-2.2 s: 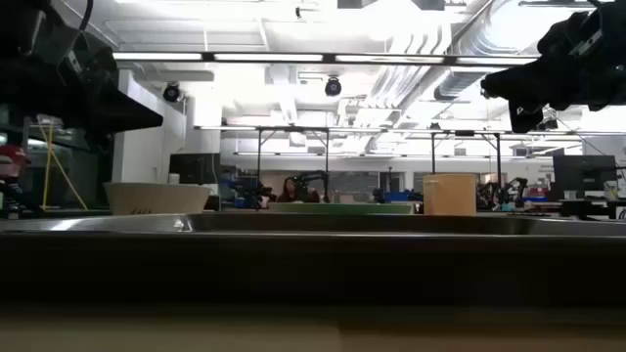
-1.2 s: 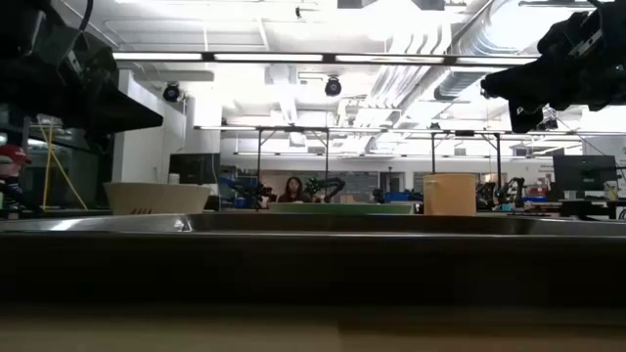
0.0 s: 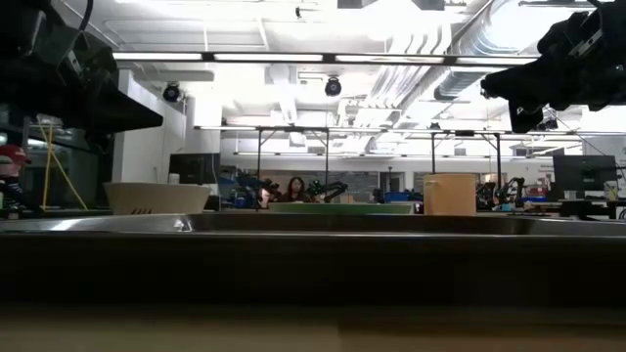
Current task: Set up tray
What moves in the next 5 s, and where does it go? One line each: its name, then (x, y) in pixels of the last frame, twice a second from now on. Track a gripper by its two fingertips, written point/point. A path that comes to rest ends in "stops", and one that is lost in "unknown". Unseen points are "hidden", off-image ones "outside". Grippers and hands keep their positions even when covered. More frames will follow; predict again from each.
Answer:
robot's left gripper: (162, 123)/(161, 121) (162, 122)/(161, 120) (169, 77)/(169, 74) (171, 36)/(170, 33) (170, 49)/(169, 46) (167, 74)/(167, 71) (167, 76)/(167, 73) (167, 76)/(167, 73) (166, 80)/(166, 77) (165, 96)/(165, 93) (162, 110)/(162, 108)
robot's right gripper: (484, 83)/(483, 84) (484, 82)/(483, 84) (484, 82)/(483, 83) (492, 30)/(491, 31) (502, 5)/(501, 7) (475, 14)/(474, 15) (448, 65)/(448, 65) (467, 104)/(467, 105) (465, 140)/(465, 140) stops

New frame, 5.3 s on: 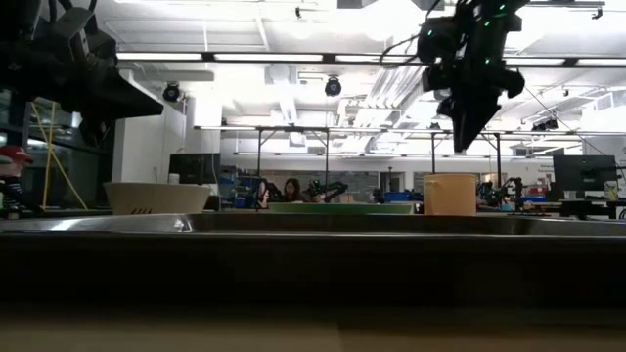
peach mug: (450, 198) (450, 198) (450, 198) (449, 198) (452, 198) (464, 198) (471, 196) (465, 163) (452, 111) (432, 94) (382, 83)
robot's left gripper: (162, 110)/(162, 108) (162, 110)/(162, 108) (162, 113)/(162, 111) (162, 113)/(162, 111) (162, 113)/(162, 111) (164, 109)/(164, 107) (164, 108)/(164, 106) (164, 109)/(164, 106) (165, 105)/(165, 103) (169, 91)/(169, 89) (176, 63)/(176, 60)
robot's right gripper: (463, 157)/(458, 158) (461, 181)/(454, 181) (464, 181)/(458, 182) (468, 189)/(462, 189) (462, 194)/(460, 194) (472, 194)/(472, 194) (489, 192)/(489, 192) (465, 146)/(465, 146) (456, 87)/(456, 87) (438, 72)/(438, 72) (375, 52)/(375, 52)

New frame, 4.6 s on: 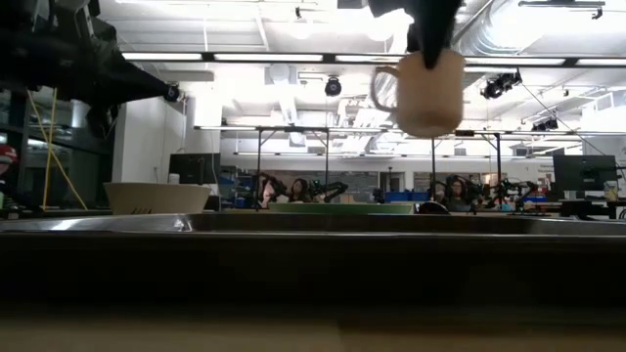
peach mug: (427, 93) (371, 80) (338, 79) (316, 76) (305, 76) (299, 74) (299, 74) (302, 76) (303, 77) (288, 101) (277, 124)
robot's left gripper: (169, 90)/(169, 87) (180, 55)/(180, 52) (203, 47)/(202, 45) (230, 45)/(230, 31) (243, 52)/(246, 31) (248, 62)/(252, 42) (261, 78)/(265, 59) (271, 70)/(272, 62) (270, 69)/(271, 62) (254, 96)/(255, 91) (246, 108)/(247, 104)
robot's right gripper: (425, 69)/(425, 69) (367, 54)/(367, 54) (324, 45)/(324, 45) (310, 39)/(310, 39) (301, 42)/(301, 42) (292, 32)/(292, 32) (287, 28)/(287, 28) (300, 39)/(300, 39) (305, 42)/(305, 42) (304, 39)/(306, 48) (303, 43)/(307, 56)

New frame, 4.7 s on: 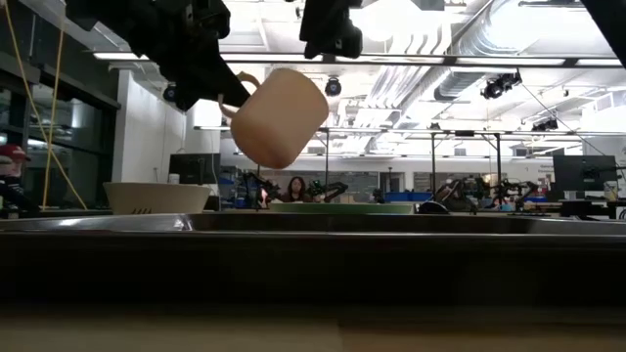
peach mug: (279, 117) (277, 128) (274, 137) (270, 145) (255, 158) (244, 166) (249, 151) (258, 125) (270, 109) (280, 94) (284, 71)
robot's left gripper: (250, 103)/(251, 98) (245, 112)/(247, 107) (246, 122)/(246, 116) (242, 127)/(243, 122) (231, 137)/(231, 132) (231, 131)/(232, 126) (237, 117)/(237, 113) (241, 97)/(242, 92) (247, 82)/(247, 76) (256, 70)/(255, 62) (257, 55)/(255, 47)
robot's right gripper: (303, 40)/(307, 52) (304, 43)/(307, 56) (327, 56)/(330, 67) (351, 83)/(352, 88) (353, 43)/(356, 47) outside (369, 4)/(373, 10) (368, 5)/(371, 11) (365, 0)/(368, 7) outside outside

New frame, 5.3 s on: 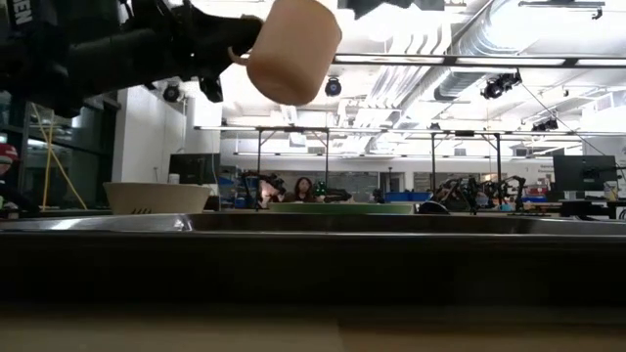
peach mug: (292, 51) (295, 37) (288, 43) (284, 44) (281, 45) (279, 43) (283, 46) (286, 47) (297, 45) (308, 42) (314, 43)
robot's left gripper: (263, 30)/(261, 24) (265, 13)/(263, 6) (266, 9)/(264, 3) (268, 7)/outside (269, 4)/outside outside outside outside (271, 1)/outside (273, 7)/outside (273, 7)/outside
robot's right gripper: (352, 18)/(356, 25) (337, 18)/(341, 29) (332, 18)/(336, 31) (322, 21)/(329, 48) (310, 34)/(319, 60) (306, 52)/(314, 74) (310, 64)/(310, 65) (314, 68)/(315, 68) (321, 71)/(321, 71) (336, 55)/(336, 55) (337, 55)/(337, 55)

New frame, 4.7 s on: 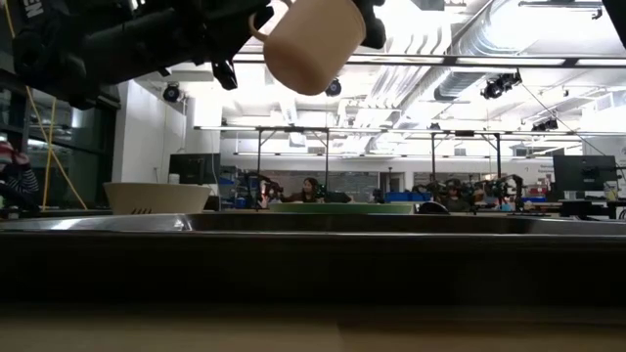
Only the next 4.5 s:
peach mug: (312, 41) (315, 44) (306, 57) (290, 77) (273, 97) (247, 125) (234, 154) (230, 183) (229, 190) (229, 191)
robot's left gripper: (273, 6)/outside (274, 10)/outside (276, 20)/outside (233, 39)/(222, 2) (209, 51)/(195, 14) (211, 60)/(199, 26) (201, 38)/(190, 4) (195, 27)/outside (192, 22)/outside (192, 22)/outside
robot's right gripper: (336, 55)/(336, 55) (337, 55)/(337, 55) (339, 57)/(339, 57) (337, 61)/(337, 61) (293, 81)/(293, 81) (265, 101)/(265, 101) (257, 128)/(257, 128) (249, 150)/(249, 150) (250, 157)/(250, 157) (246, 155)/(247, 155)

